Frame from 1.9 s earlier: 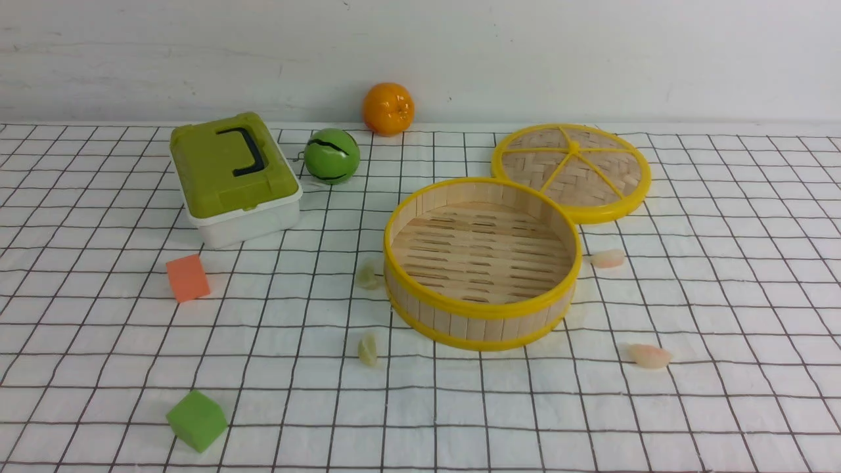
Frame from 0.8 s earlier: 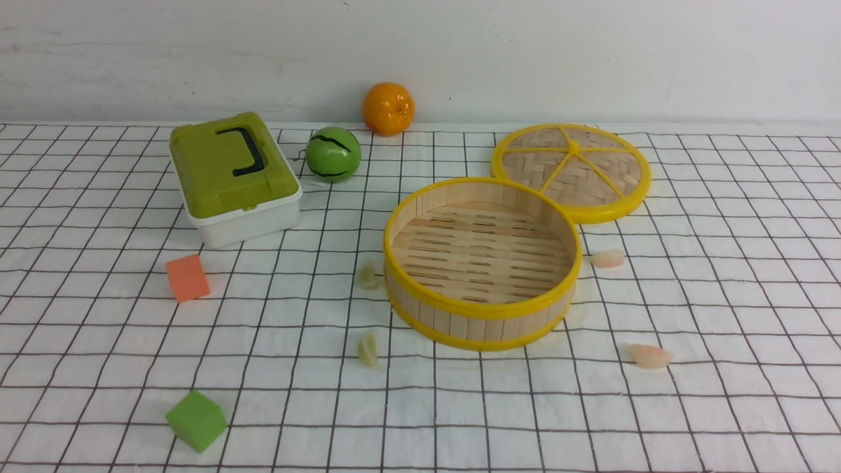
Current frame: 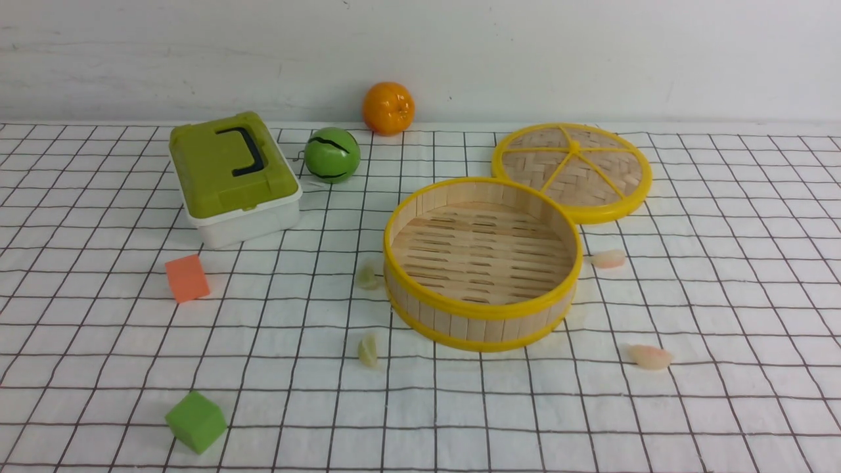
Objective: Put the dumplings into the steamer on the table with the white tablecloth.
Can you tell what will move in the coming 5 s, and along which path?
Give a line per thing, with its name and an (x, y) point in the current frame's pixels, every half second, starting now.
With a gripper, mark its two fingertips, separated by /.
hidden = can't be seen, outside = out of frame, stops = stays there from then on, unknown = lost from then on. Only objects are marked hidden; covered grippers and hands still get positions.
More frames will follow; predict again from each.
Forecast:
pale green dumpling: (368, 276) (368, 276) (368, 276) (368, 276) (367, 278) (362, 279) (360, 278) (360, 277) (356, 277) (431, 202) (438, 246)
robot's left gripper: outside outside (235, 257)/(236, 257) (329, 251)/(354, 249) (341, 259)/(374, 260) (357, 274)/(373, 278) (361, 234)/(361, 234) (347, 265)/(373, 268) (352, 278)/(366, 280) (425, 195)/(439, 197) (431, 240)/(456, 243)
robot's right gripper: outside outside outside outside (839, 444)/outside (838, 444)/outside (836, 443)/(840, 442) stops

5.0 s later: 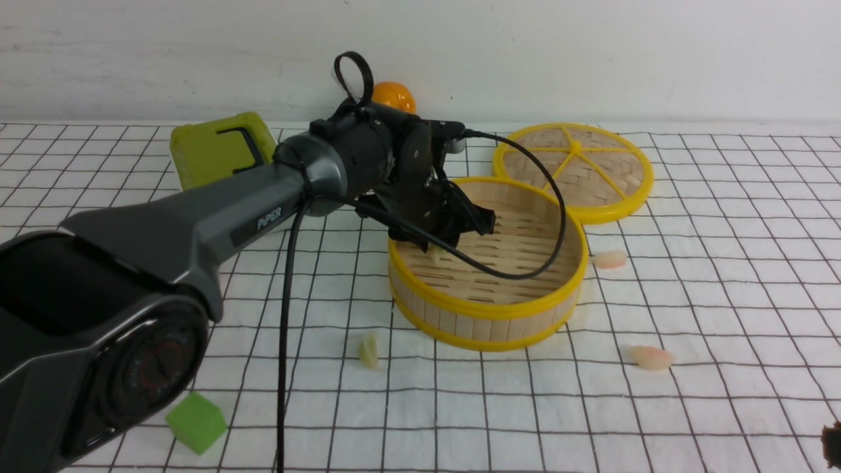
pale green dumpling: (369, 349) (369, 349) (371, 343) (377, 310) (451, 240) (462, 248) stops
pink dumpling: (649, 356) (649, 356) (649, 356) (649, 356) (649, 356) (649, 356) (650, 357) (650, 357) (660, 362) (570, 259) (510, 248)
robot's left gripper: (431, 240)/(456, 243) (358, 181)/(397, 189) (349, 329)/(380, 334) (362, 336)/(377, 339) (470, 184)/(484, 185) (453, 245)/(478, 252) (451, 88)/(474, 93) (303, 78)/(304, 78) (77, 300)/(77, 300) outside (83, 470)/(83, 470)
robot's right gripper: (830, 443)/(837, 442) (825, 442)/(833, 441) (828, 440)/(839, 439) (828, 440)/(839, 439) (828, 439)/(840, 437) (825, 448)/(837, 446) (777, 433)/(813, 426) (656, 344)/(689, 329) (642, 354)/(652, 346) (574, 236)/(586, 234) (474, 248)/(488, 248)

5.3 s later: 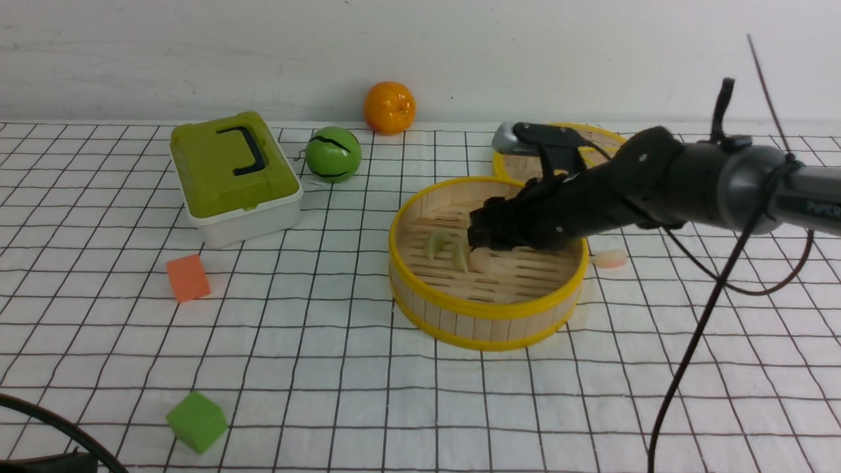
pink dumpling: (607, 259) (607, 259) (611, 267) (615, 276) (615, 277) (616, 279) (568, 270) (519, 261) stops
robot's left gripper: (83, 469)/(83, 469) (89, 455)/(89, 455) (87, 452)/(89, 453) (87, 451)/(90, 452) (87, 450)/(91, 451) (87, 448)/(93, 449) (87, 448)/(94, 449) (88, 445)/(97, 447) stops
robot's right gripper: (471, 238)/(504, 238) (587, 235)/(623, 239) (594, 253)/(616, 255) (630, 215)/(631, 215) (612, 240)/(630, 240) (606, 276)/(622, 277) (588, 199)/(604, 198) (508, 250)/(522, 245) (583, 119)/(598, 115) (788, 80)/(789, 79) (787, 433)/(788, 432)

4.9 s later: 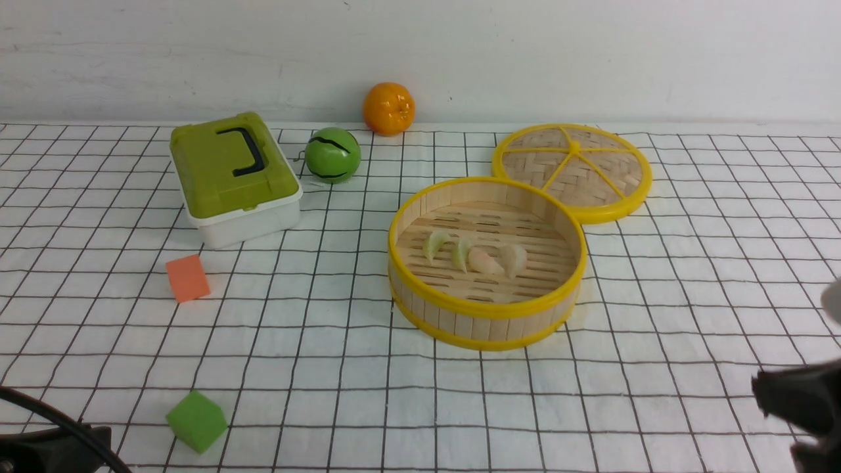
robot's left gripper: (87, 440)/(102, 442) (86, 440)/(103, 443) (85, 439)/(103, 443) (84, 439)/(104, 443) (84, 439)/(105, 443) (46, 458)/(67, 463) outside outside stops
robot's right gripper: (760, 382)/(761, 381) outside outside outside outside outside outside stops

